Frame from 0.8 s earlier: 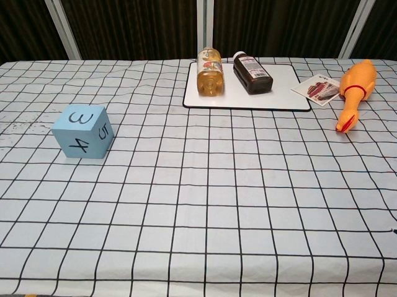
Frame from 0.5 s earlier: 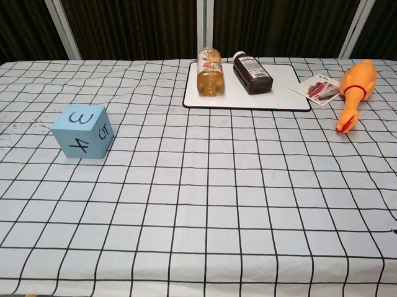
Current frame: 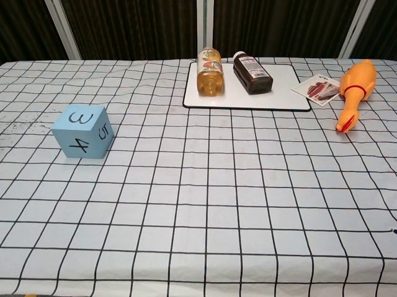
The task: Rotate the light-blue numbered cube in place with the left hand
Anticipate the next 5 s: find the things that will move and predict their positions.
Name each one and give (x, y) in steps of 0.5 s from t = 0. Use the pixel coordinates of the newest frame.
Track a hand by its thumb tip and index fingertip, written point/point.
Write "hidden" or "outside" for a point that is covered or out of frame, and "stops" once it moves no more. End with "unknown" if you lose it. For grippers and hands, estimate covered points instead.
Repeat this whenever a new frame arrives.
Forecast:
light-blue numbered cube: (83, 131) (83, 131) (83, 130) (83, 128) (83, 118) (84, 113) (85, 110) (84, 108) (82, 110) (82, 110) (79, 114)
left robot hand: outside (0, 186)/(20, 153) (25, 174)/(51, 148) (45, 161)/(74, 142) (40, 141)/(65, 123) (38, 128)/(62, 114) (45, 114)/(68, 98) (49, 97)/(71, 84) (59, 80)/(82, 77) (78, 83)/(98, 84) (87, 92)/(101, 99)

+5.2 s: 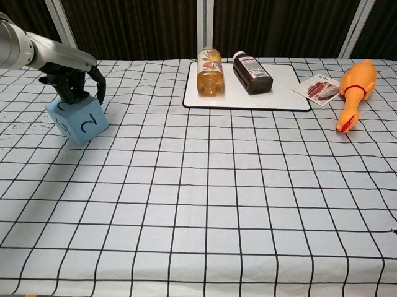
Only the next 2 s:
light-blue numbered cube: (78, 117) (76, 123) (69, 127) stops
left robot hand: (89, 94)/(100, 104) (89, 103)/(96, 116) (76, 110)/(82, 124) (64, 98)/(73, 113) outside

